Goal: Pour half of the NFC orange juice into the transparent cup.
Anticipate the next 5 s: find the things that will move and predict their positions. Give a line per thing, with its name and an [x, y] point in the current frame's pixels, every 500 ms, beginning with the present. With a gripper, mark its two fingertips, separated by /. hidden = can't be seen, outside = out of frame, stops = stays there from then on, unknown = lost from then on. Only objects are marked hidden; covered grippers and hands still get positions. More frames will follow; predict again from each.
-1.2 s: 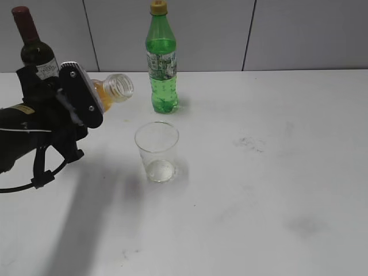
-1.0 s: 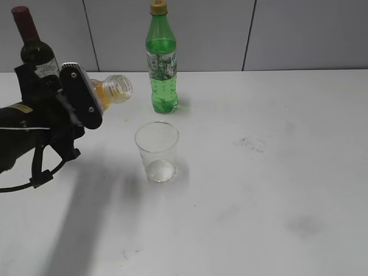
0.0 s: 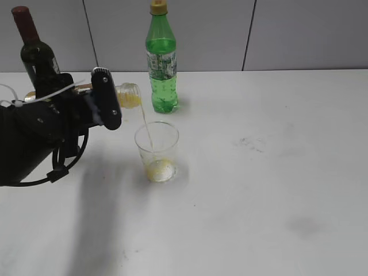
NFC orange juice bottle: [79, 99] [78, 100] [79, 98] [79, 95] [79, 93] [91, 83] [99, 76] [97, 81] [96, 86] [96, 89] [99, 88]
robot's left gripper: [75, 88]/[83, 115] [75, 86]/[81, 113] [76, 81]/[79, 108] [75, 77]/[78, 105] [75, 79]/[83, 105] [85, 83]/[103, 105] [89, 73]/[115, 86] [83, 61]/[107, 69] [97, 73]/[118, 78] [98, 90]/[118, 94] [101, 90]/[122, 95]

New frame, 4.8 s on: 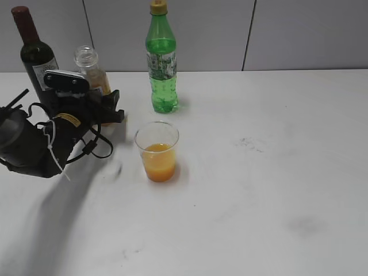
robot's left gripper: [99, 90]/[120, 94] [100, 90]/[127, 97] [93, 88]/[123, 95] [70, 96]/[103, 106] [41, 106]/[76, 111] outside/[28, 121] outside outside outside stops

